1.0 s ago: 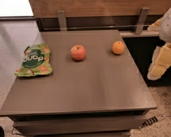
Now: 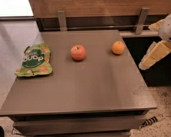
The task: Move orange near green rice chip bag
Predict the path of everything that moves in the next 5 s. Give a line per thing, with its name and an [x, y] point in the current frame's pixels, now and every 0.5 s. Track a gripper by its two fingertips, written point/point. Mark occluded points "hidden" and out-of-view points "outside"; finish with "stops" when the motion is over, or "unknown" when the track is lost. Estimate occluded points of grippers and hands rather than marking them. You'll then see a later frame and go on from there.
orange: [118, 48] [118, 48] [118, 48] [118, 48] [118, 48] [118, 48] [118, 48] [117, 48] [115, 48] [112, 44] [109, 40]
robot gripper: [141, 67]/[149, 28] [132, 56]/[146, 22] [127, 52]/[142, 22] [122, 52]/[137, 26] [116, 53]/[130, 32] [111, 54]/[124, 38] [108, 54]/[119, 41] [108, 53]/[116, 43] [108, 51]/[112, 44] [104, 48]/[109, 41] [100, 45]/[105, 37]

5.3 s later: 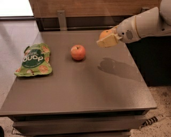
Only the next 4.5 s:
orange: [107, 37] [92, 44] [77, 50] [73, 53] [61, 63] [42, 73] [32, 79] [28, 81] [26, 90] [25, 98]
robot gripper: [98, 43]/[103, 35] [82, 51]/[87, 41] [67, 58]/[73, 46] [63, 61]/[69, 49] [52, 70]/[57, 59] [33, 81]/[38, 70] [23, 88]/[29, 76] [19, 91]/[25, 78] [18, 98]/[28, 73] [17, 105]/[31, 68]

